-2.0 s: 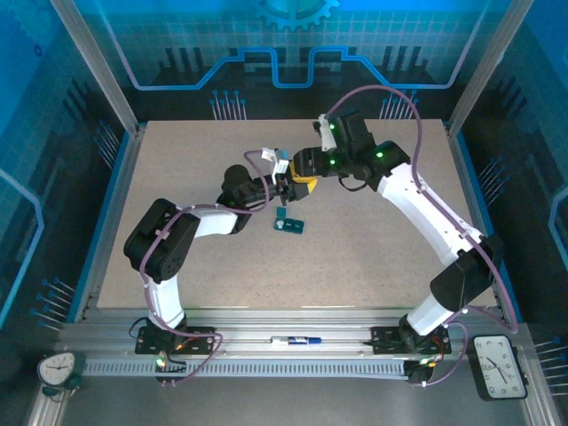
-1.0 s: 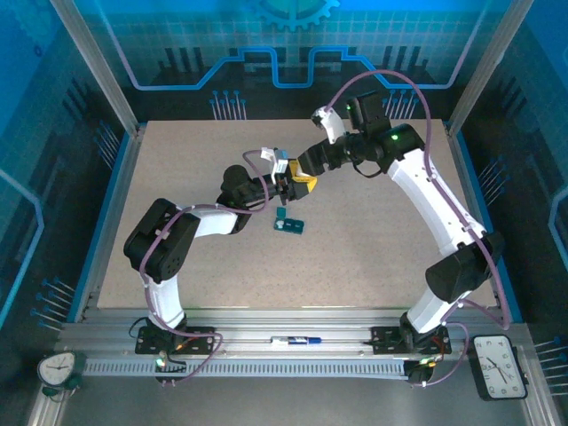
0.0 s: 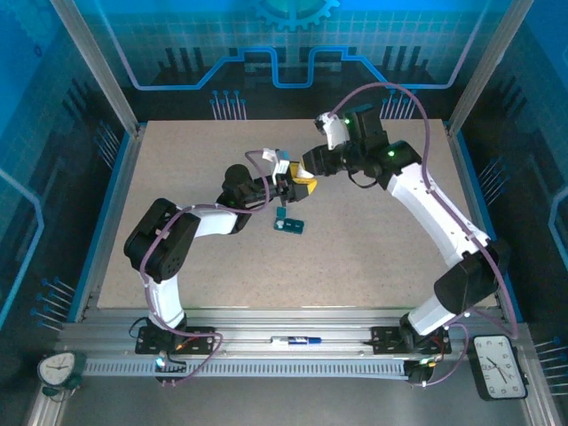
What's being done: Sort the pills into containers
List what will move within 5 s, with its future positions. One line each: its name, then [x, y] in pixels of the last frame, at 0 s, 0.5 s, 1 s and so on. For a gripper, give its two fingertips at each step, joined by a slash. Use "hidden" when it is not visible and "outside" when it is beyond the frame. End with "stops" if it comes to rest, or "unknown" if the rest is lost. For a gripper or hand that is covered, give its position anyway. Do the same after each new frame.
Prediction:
robot's right gripper: [304, 162]/[313, 158] [300, 160]/[316, 159] [306, 153]/[329, 146] [303, 155]/[324, 143] [301, 157]/[319, 147] [300, 159]/[310, 153] [302, 158]/[315, 157] [302, 152]/[324, 151] [299, 156]/[318, 147] [301, 159]/[314, 153] [302, 161]/[313, 158]

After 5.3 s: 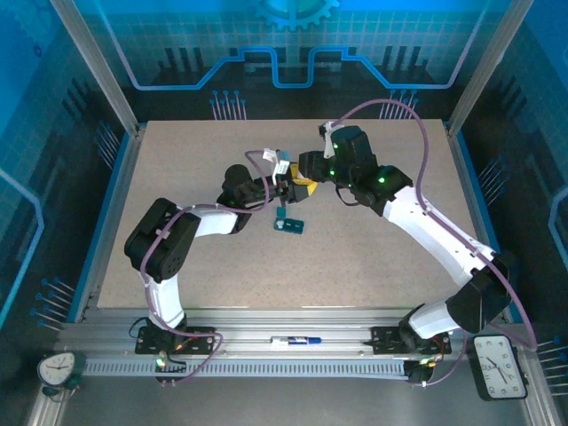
robot's right gripper: [302, 160]/[315, 159] [294, 158]/[317, 155] [303, 156]/[326, 146] [299, 162]/[317, 153] [303, 162]/[313, 158] [303, 162]/[314, 161] [300, 167]/[324, 166] [316, 148]/[340, 146] [309, 153]/[330, 146] [304, 157]/[323, 148] [304, 159]/[314, 155]

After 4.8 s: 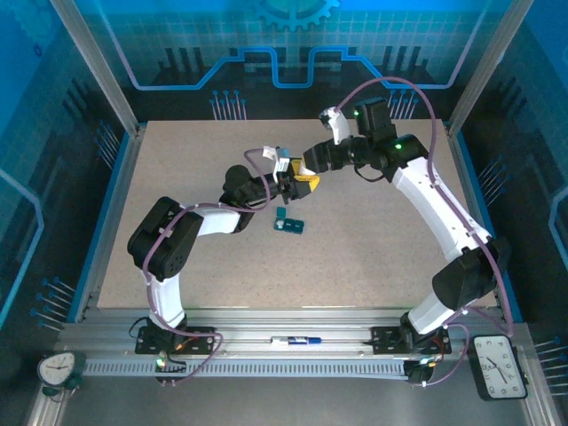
white pill bottle with orange label: [307, 170] [307, 172] [307, 172] [307, 170] [307, 170] [307, 170] [307, 170] [308, 173] [309, 174] [322, 181] [339, 188]
robot's left gripper: [314, 168]/[317, 179] [313, 169]/[317, 180] [313, 170]/[316, 180] [314, 170]/[317, 180] [314, 169]/[317, 179] [314, 169]/[317, 179] [315, 169]/[318, 179] [316, 174]/[318, 184] [317, 174]/[319, 184] [311, 169]/[319, 191] [298, 187]/[310, 207]
robot's right gripper: [304, 159]/[318, 152] [302, 160]/[313, 157] [299, 163]/[317, 161] [303, 161]/[324, 152] [297, 159]/[317, 148] [301, 160]/[315, 152] [302, 160]/[312, 154] [303, 163]/[314, 160] [305, 162]/[316, 160] [314, 167]/[325, 166] [337, 173]/[348, 173]

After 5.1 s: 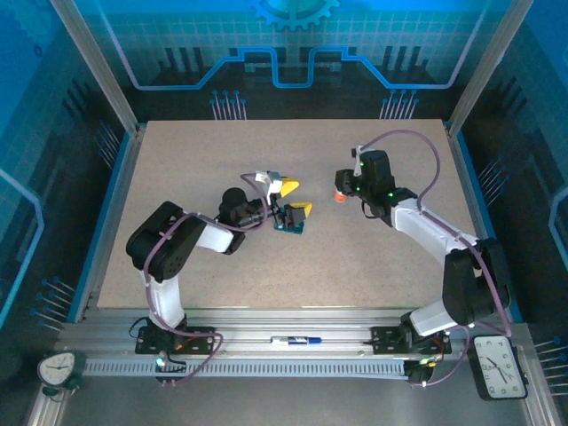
white pill bottle with orange label: [343, 189] [353, 204] [355, 209] stops
robot's left gripper: [297, 185]/[309, 204] [287, 174]/[304, 192] [272, 170]/[294, 183] [266, 167]/[292, 177] [248, 166]/[276, 171] [268, 169]/[268, 169] [267, 183]/[268, 183] [276, 190]/[276, 190] [281, 200]/[282, 200] [284, 207]/[284, 207] [278, 220]/[278, 220]
robot's right gripper: [340, 175]/[351, 175] [353, 195]/[363, 196] [348, 200]/[367, 202] [340, 181]/[364, 183] [308, 188]/[328, 186] [300, 216]/[319, 213] [298, 225]/[317, 221] stops

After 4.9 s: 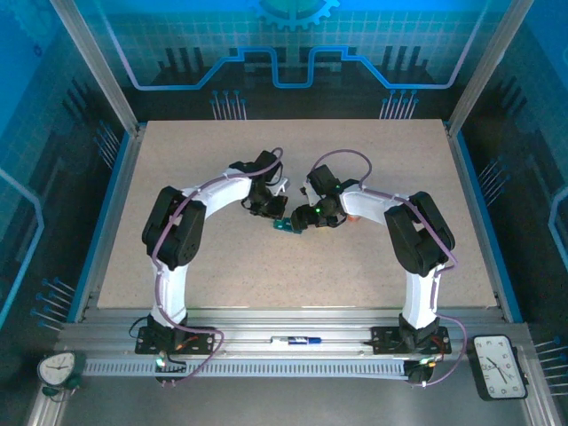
robot's left gripper: [279, 218]/[279, 218] [277, 225]/[278, 225] [278, 226]/[278, 226] [278, 227]/[278, 227] [281, 224]/[281, 224] [279, 175]/[281, 175] [235, 158]/[267, 165] [207, 166]/[240, 171] [182, 186]/[216, 187] [180, 203]/[211, 202] [184, 203]/[214, 203]
robot's right gripper: [297, 226]/[315, 223] [297, 226]/[315, 223] [297, 226]/[315, 223] [296, 226]/[315, 223] [297, 225]/[315, 223] [302, 202]/[321, 201] [331, 161]/[359, 163] [372, 159]/[402, 167] [384, 188]/[415, 195] [385, 186]/[417, 190] [378, 193]/[410, 193]

